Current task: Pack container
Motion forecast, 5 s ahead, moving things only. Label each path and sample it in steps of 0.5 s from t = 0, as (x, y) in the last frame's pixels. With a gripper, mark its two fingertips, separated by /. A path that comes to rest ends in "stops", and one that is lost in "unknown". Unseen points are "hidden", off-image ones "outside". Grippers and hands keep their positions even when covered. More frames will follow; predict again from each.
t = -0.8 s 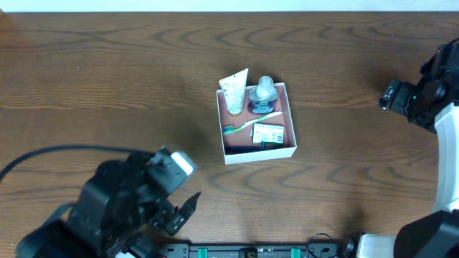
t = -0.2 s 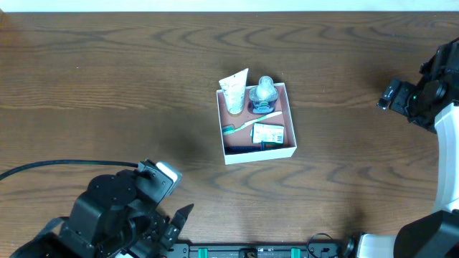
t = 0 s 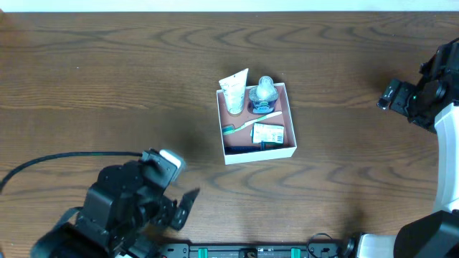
robot's left gripper: (163, 165)/(199, 190) (141, 140)/(182, 153) (128, 135)/(171, 145) (131, 138)/(172, 147) (139, 142)/(176, 150) stops
robot's right gripper: (384, 99)/(419, 117) (384, 99)/(419, 117) (384, 99)/(419, 117) (384, 99)/(419, 117) (384, 99)/(419, 117) (384, 99)/(419, 117) (384, 99)/(419, 117) (383, 98)/(419, 116) (352, 96)/(397, 102) (365, 137)/(413, 141) (356, 128)/(400, 129)

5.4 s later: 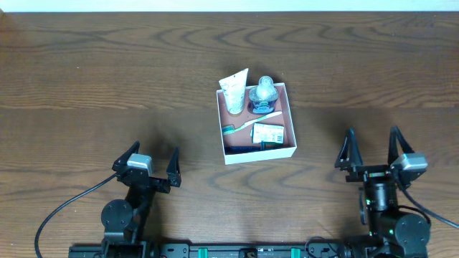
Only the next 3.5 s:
robot's right gripper: (348, 130)/(389, 127) (337, 137)/(375, 135) (332, 141)/(369, 140) (330, 145)/(368, 143) stops

